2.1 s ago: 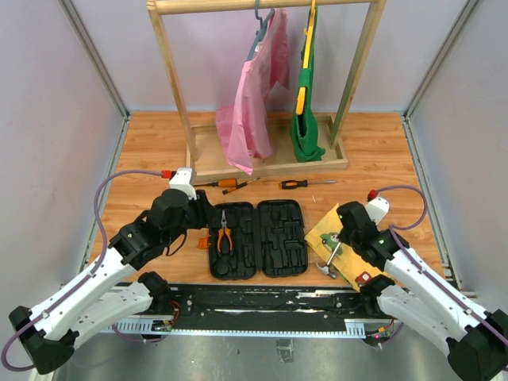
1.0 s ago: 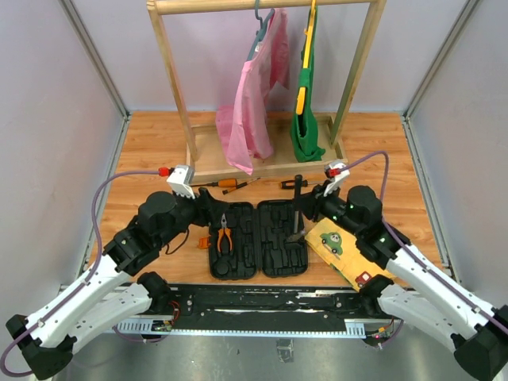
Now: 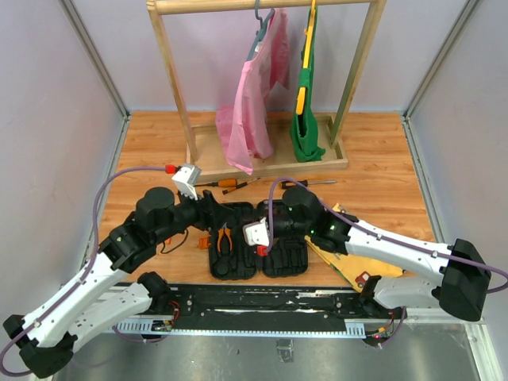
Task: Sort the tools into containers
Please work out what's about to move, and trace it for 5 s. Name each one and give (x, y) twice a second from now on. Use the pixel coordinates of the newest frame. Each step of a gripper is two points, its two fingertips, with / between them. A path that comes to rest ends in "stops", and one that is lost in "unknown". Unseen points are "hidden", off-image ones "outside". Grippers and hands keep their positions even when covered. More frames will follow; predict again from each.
robot's left gripper: (221, 206)/(234, 211) (232, 219)/(243, 223) (244, 227)/(253, 231) (249, 231)/(252, 232) (246, 234)/(248, 235) (245, 234)/(248, 235) (242, 239)/(244, 240) (243, 240)/(243, 240) (241, 239)/(244, 240) (239, 250)/(248, 253) (245, 254)/(248, 256)
robot's right gripper: (244, 227)/(243, 223) (254, 229)/(252, 225) (254, 228)/(252, 224) (256, 229)/(254, 225) (259, 236)/(252, 214) (263, 238)/(273, 217) (273, 231)/(288, 235) (267, 224)/(276, 235) (262, 224)/(271, 235) (279, 219)/(287, 229) (282, 220)/(290, 230)

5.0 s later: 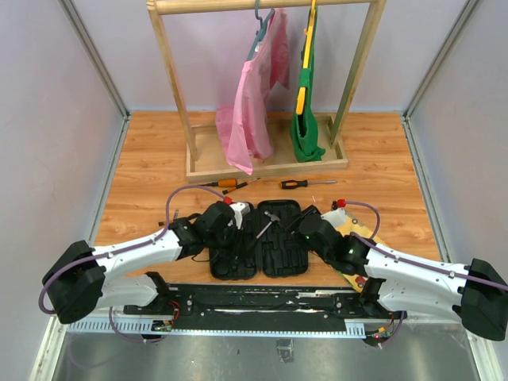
claw hammer with black handle: (256, 237) (256, 226) (236, 225) (233, 226) (233, 226) (236, 230) (240, 234) stops
robot's left gripper: (245, 254)/(248, 256) (243, 243)/(246, 244) (229, 244)/(232, 243) (228, 244)/(231, 243) (231, 243)/(234, 242) (230, 248)/(236, 246) (230, 248)/(238, 245) (228, 233)/(236, 232) (228, 215)/(236, 214) (226, 211)/(235, 211) (229, 208)/(237, 208)
robot's right gripper: (282, 220)/(290, 230) (282, 220)/(291, 230) (286, 218)/(295, 228) (288, 220)/(298, 230) (288, 220)/(298, 231) (288, 221)/(298, 232) (288, 222)/(300, 233) (291, 221)/(310, 227) (294, 221)/(319, 221) (295, 225)/(321, 218) (284, 223)/(299, 218)

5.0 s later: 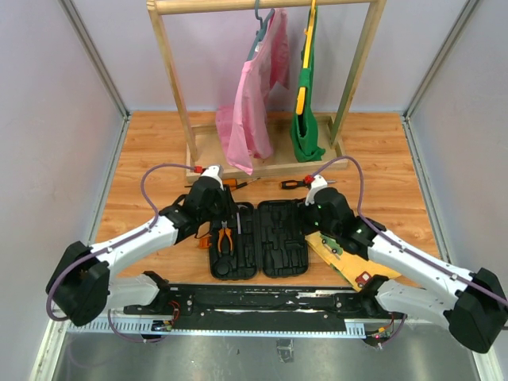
robot's left gripper: (230, 208)/(237, 207) (232, 207)/(238, 207) (235, 209)/(239, 209) (238, 209)/(239, 209) (239, 209)/(239, 209) (240, 209)/(240, 209) (240, 209)/(240, 209) (241, 209)/(241, 209) (242, 212)/(242, 212) (238, 200)/(239, 200) (234, 208)/(237, 208)
robot's right gripper: (283, 223)/(296, 218) (268, 226)/(270, 226) (263, 230)/(264, 230) (256, 230)/(258, 229) (244, 243)/(245, 242) (238, 247)/(245, 245) (238, 248)/(242, 247) stops

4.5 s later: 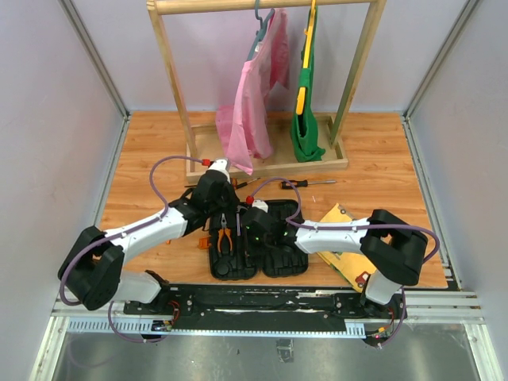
robot's left gripper: (237, 200)/(238, 200) (233, 209)/(237, 209) (235, 209)/(238, 209) (240, 206)/(241, 206) (240, 206)/(241, 206) (233, 207)/(236, 207) (221, 193)/(227, 192) (201, 209)/(207, 208) (181, 215)/(192, 208) (161, 219)/(174, 206) (155, 219)/(167, 204)
robot's right gripper: (241, 250)/(242, 250) (241, 250)/(242, 250) (241, 250)/(242, 250) (241, 248)/(242, 247) (242, 248)/(243, 248) (242, 250)/(244, 249) (248, 234)/(258, 228) (284, 232)/(299, 226) (290, 233)/(305, 229) (289, 237)/(304, 233) (289, 237)/(304, 233)

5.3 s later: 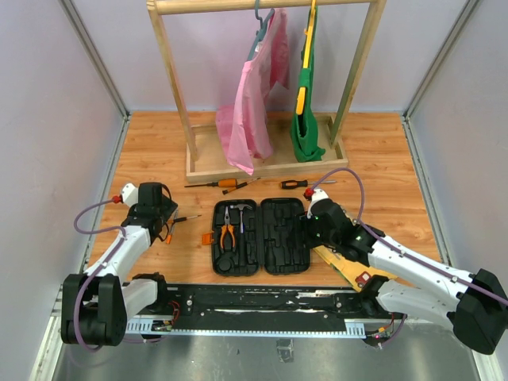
small black-and-orange screwdriver: (179, 220) (183, 223) (183, 223) (183, 223) (186, 224) (190, 224) (191, 224) (201, 224) (249, 228) (285, 232) (294, 241)
slim gray tool with orange end: (171, 227) (171, 227) (171, 227) (171, 227) (176, 235) (180, 243) (182, 247) (183, 250) stops
robot's left gripper: (157, 220)/(169, 205) (157, 226)/(167, 209) (174, 212)/(187, 203) (178, 211)/(193, 205) (182, 220)/(196, 216) (188, 219)/(193, 217) (189, 219)/(191, 219) (197, 215)/(199, 214) (245, 220)/(247, 219) (291, 219)/(293, 219) (294, 232)/(296, 232)
robot's right gripper: (289, 238)/(304, 233) (289, 239)/(304, 235) (288, 240)/(303, 236) (287, 241)/(301, 237) (286, 242)/(301, 238) (286, 242)/(301, 238) (286, 240)/(301, 237) (289, 237)/(303, 234) (302, 228)/(318, 229) (314, 228)/(331, 230) (315, 229)/(331, 231)

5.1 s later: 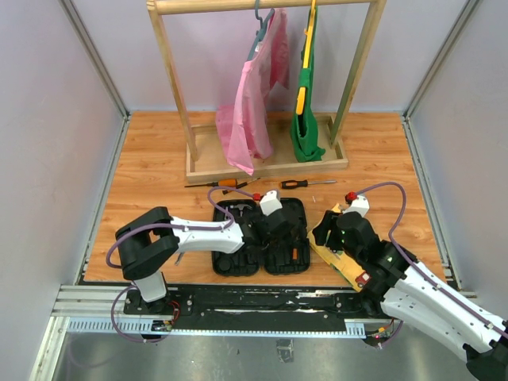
robot's left gripper: (294, 234)/(296, 233) (289, 240)/(291, 239) (287, 240)/(293, 238) (285, 230)/(291, 229) (285, 226)/(289, 226) (271, 223)/(275, 223) (240, 224)/(244, 223) (239, 228)/(243, 228) stops
robot's right gripper: (315, 229)/(331, 231) (315, 232)/(331, 234) (315, 232)/(331, 234) (310, 234)/(327, 234) (301, 248)/(311, 246) (299, 253)/(305, 252) (291, 250)/(295, 250) (291, 251)/(294, 250) (290, 251)/(293, 251) (290, 253)/(291, 252) (289, 254)/(290, 254)

